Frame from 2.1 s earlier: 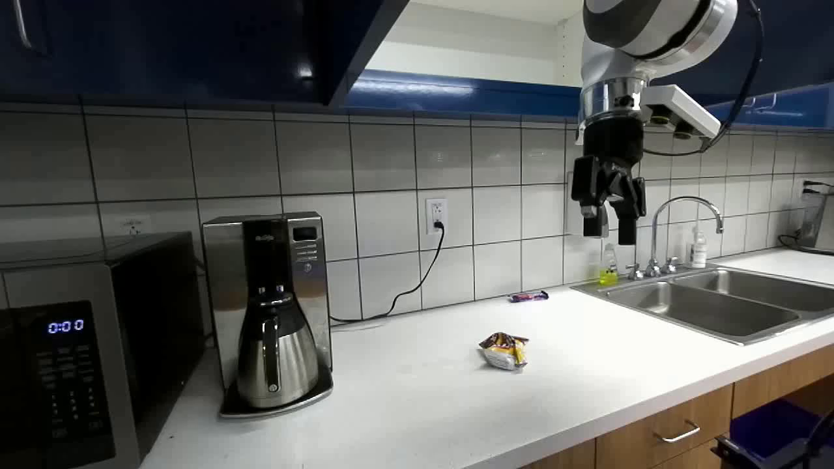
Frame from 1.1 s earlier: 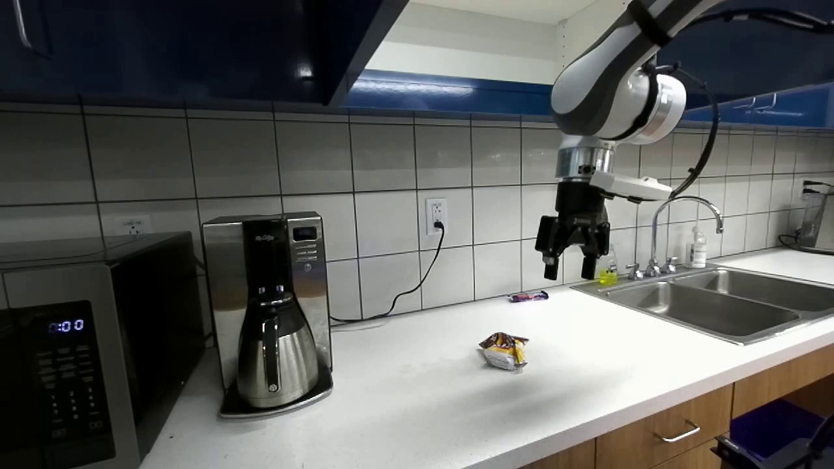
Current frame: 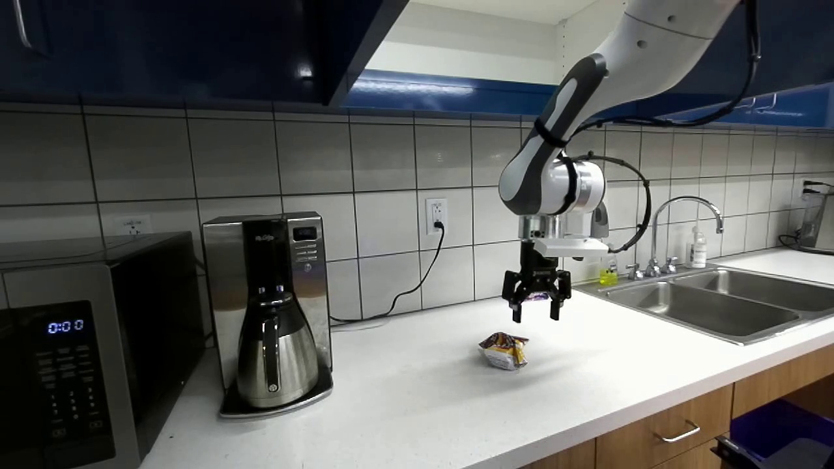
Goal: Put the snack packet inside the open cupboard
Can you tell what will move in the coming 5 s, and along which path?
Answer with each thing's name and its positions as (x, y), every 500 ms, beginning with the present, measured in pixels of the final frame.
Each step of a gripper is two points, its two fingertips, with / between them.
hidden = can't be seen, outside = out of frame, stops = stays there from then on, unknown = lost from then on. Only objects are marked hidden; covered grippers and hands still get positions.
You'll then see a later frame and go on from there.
yellow and white snack packet: (503, 350) (503, 350) (503, 350) (503, 350) (503, 350) (502, 352) (502, 350) (501, 343) (503, 328) (519, 320) (548, 313)
gripper: (553, 319)/(519, 323) (539, 330)/(506, 334) (529, 340)/(496, 343) (522, 339)/(489, 342) (515, 343)/(492, 345) (505, 345)/(501, 345) (503, 344)/(502, 344) (501, 337)/(501, 338) (502, 318)/(501, 318) (516, 311)/(516, 311) (546, 305)/(546, 305)

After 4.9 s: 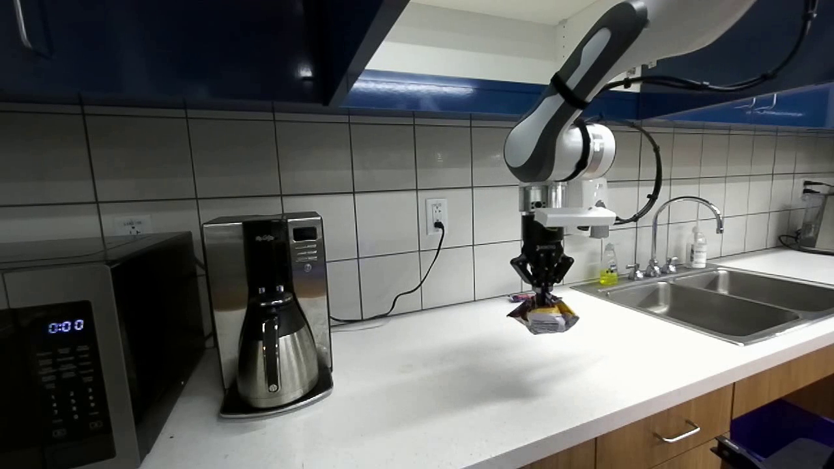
yellow and white snack packet: (543, 314) (560, 277) (555, 214) (537, 146) (519, 91) (502, 46) (489, 34) (476, 43) (465, 51) (466, 57) (465, 69)
gripper: (542, 305)/(542, 305) (562, 278)/(562, 278) (556, 202)/(555, 202) (536, 137)/(536, 137) (521, 80)/(520, 80) (505, 32)/(505, 32) (493, 20)/(492, 20) (478, 33)/(477, 33) (468, 41)/(468, 41) (470, 49)/(470, 48) (467, 65)/(467, 65)

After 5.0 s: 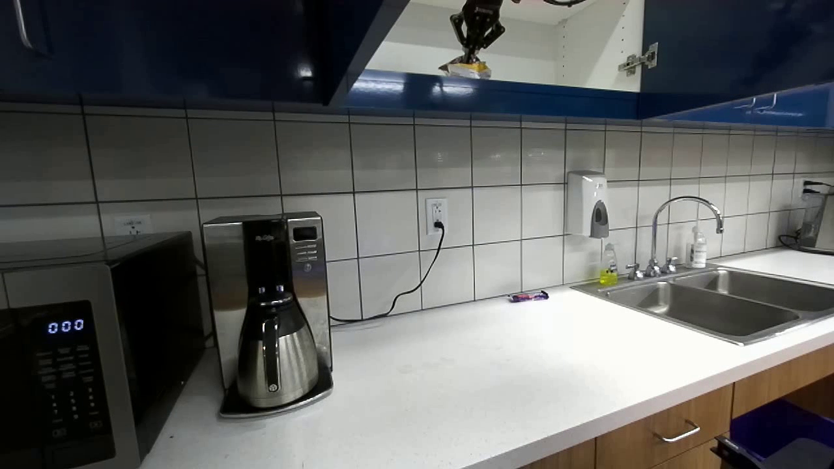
gripper: (467, 65)/(467, 65) (471, 67)/(459, 66) (482, 54)/(451, 50) (487, 38)/(454, 32) (501, 15)/(465, 5) (538, 7)/outside (567, 51)/(524, 40) (587, 101)/(544, 93) (603, 152)/(564, 146) (609, 194)/(573, 192) (615, 217)/(579, 216)

